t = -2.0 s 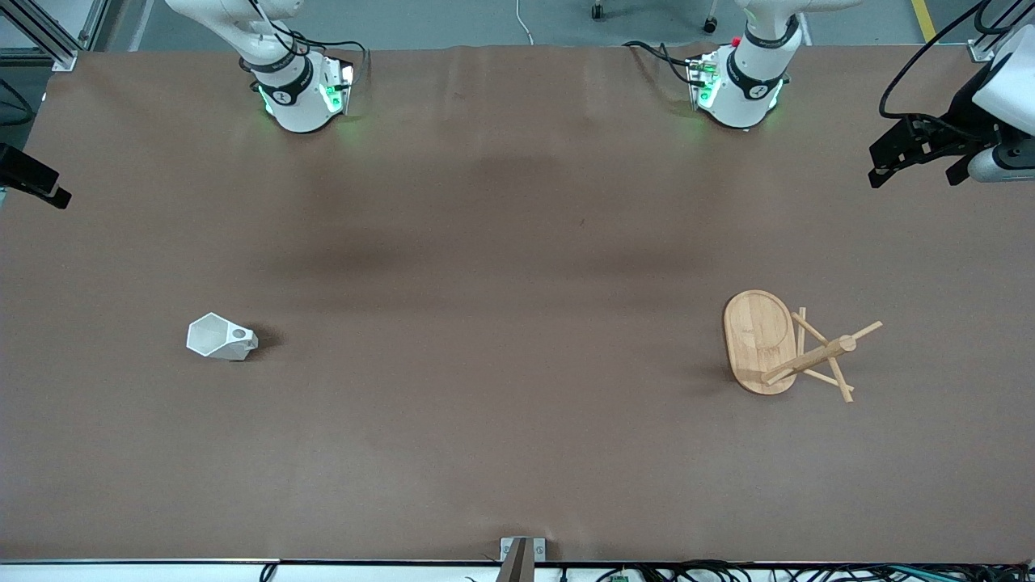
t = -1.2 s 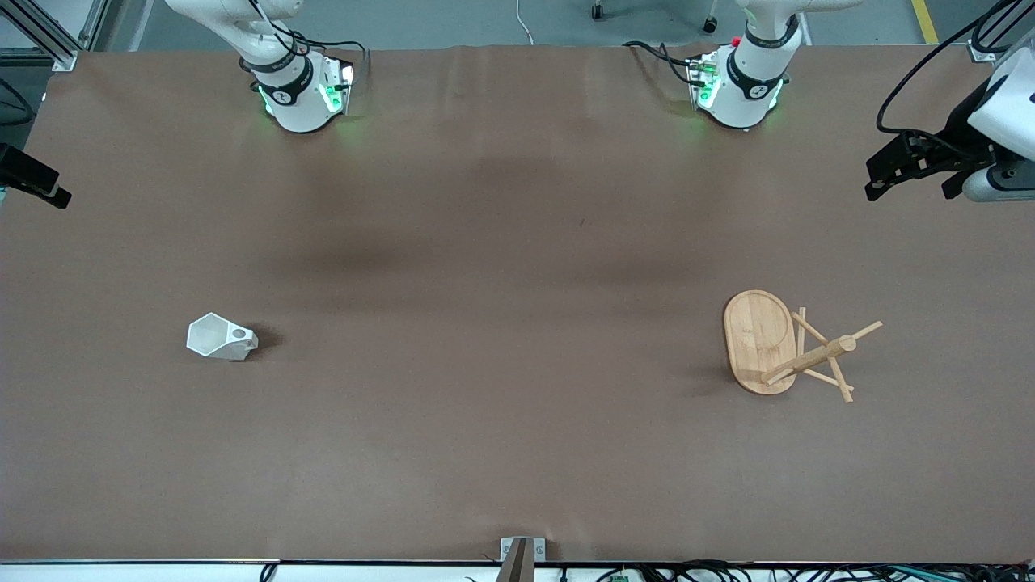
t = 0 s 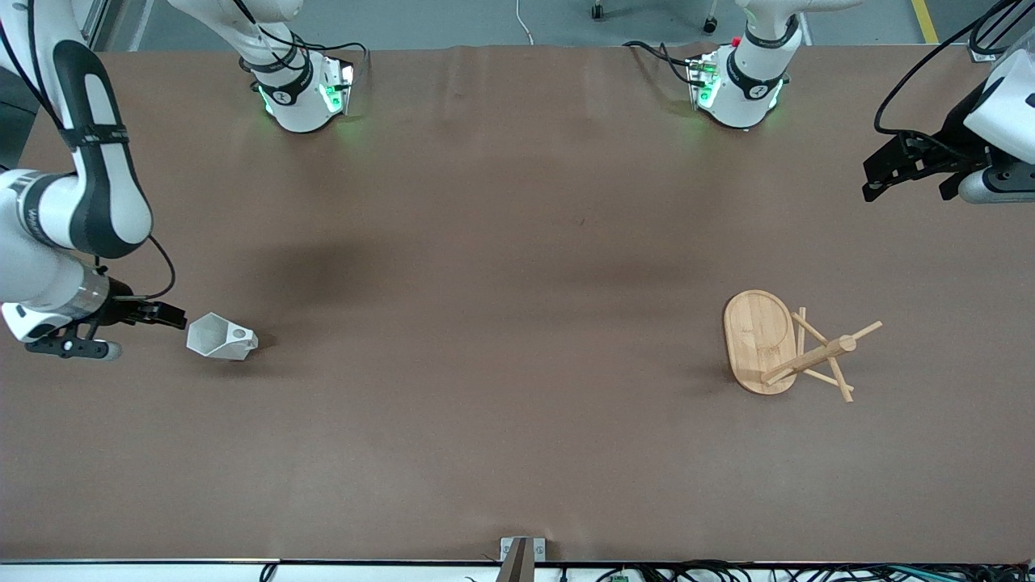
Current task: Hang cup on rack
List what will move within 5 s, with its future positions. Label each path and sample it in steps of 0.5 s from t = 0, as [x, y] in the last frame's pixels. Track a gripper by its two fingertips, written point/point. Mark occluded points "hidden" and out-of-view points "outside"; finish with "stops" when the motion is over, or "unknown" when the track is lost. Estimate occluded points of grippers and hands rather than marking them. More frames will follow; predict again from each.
white faceted cup: [220, 338] [220, 338] [220, 338] [219, 339] [220, 338] [249, 319] [332, 285] [404, 257] [442, 242] [480, 228] [487, 214]
robot's left gripper: [869, 196]/[940, 194] [867, 195]/[938, 194] [871, 194]/[944, 192] [868, 197]/[941, 196] [867, 197]/[940, 196] [862, 194]/[935, 194] [779, 182]/[850, 193] [680, 158]/[739, 189] [591, 113]/[635, 158] [533, 112]/[569, 159] [510, 153]/[542, 201]
robot's right gripper: [132, 319]/[178, 324] [163, 326]/[206, 330] [178, 335]/[213, 338] [189, 338]/[207, 339] [195, 340]/[197, 340] [217, 320]/[219, 320] [321, 288]/[323, 288] [401, 259]/[401, 258] [460, 238]/[460, 237] [485, 232]/[485, 231] [484, 221]/[484, 220]

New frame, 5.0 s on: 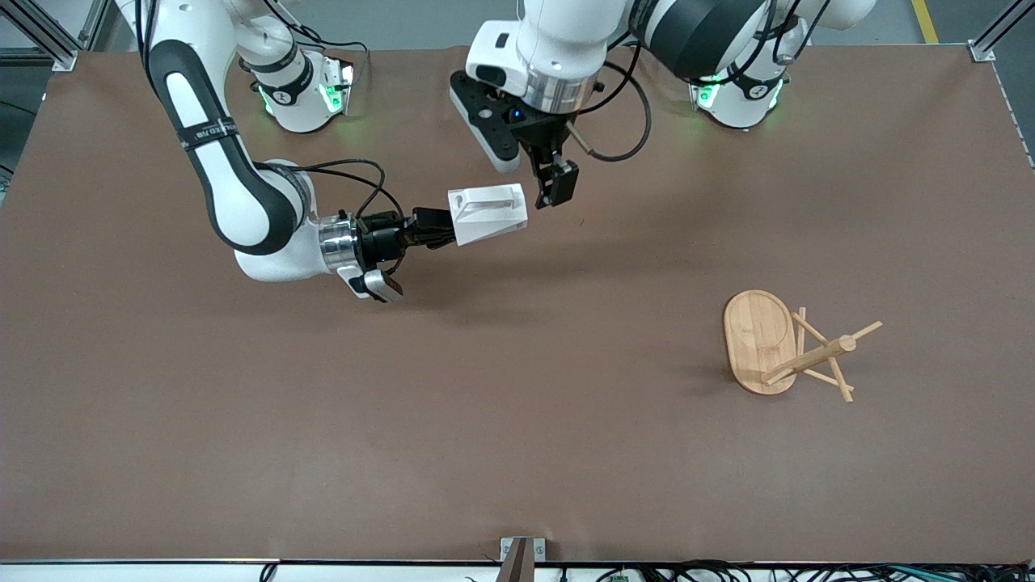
white faceted cup: [487, 213] [487, 210] [487, 210] [487, 210] [487, 210] [487, 210] [488, 211] [520, 226] [573, 247] [629, 268] [685, 288]
robot's left gripper: [509, 154]/[541, 203] [484, 164]/[509, 211] [490, 173]/[509, 221] [491, 178]/[509, 226] [496, 191]/[508, 228] [496, 191]/[508, 228] [497, 192]/[509, 229] [524, 198]/[545, 234] [571, 212]/[611, 239] [641, 245]/[691, 257] [683, 268]/[730, 277]
robot's right gripper: [484, 220]/[484, 219] [485, 216]/[484, 215] [485, 216]/[484, 215] [485, 216]/[484, 215] [483, 218]/[483, 217] [484, 217]/[483, 213] [467, 227]/[459, 210] [377, 244]/[376, 230] [230, 283]/[260, 275] [111, 279]/[167, 276] [16, 194]/[82, 202]

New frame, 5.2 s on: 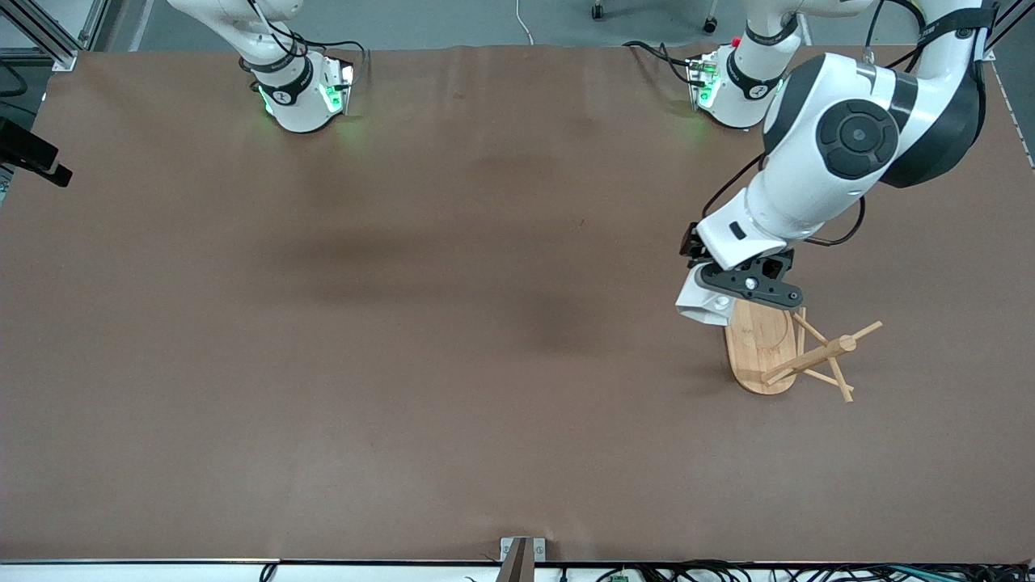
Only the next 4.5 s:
white faceted cup: [710, 297] [740, 275] [759, 284] [759, 304] [763, 310] [769, 316] [779, 328] [787, 337] [792, 356] [791, 350]
robot's left gripper: [693, 264]/[736, 276] [729, 246]/[768, 261] [749, 254]/[788, 271] [749, 274]/[788, 291] [748, 282]/[787, 299] [758, 288]/[797, 305] [769, 299]/[807, 316] [776, 303]/[815, 320] [779, 305]/[833, 321] [836, 238]/[900, 242]

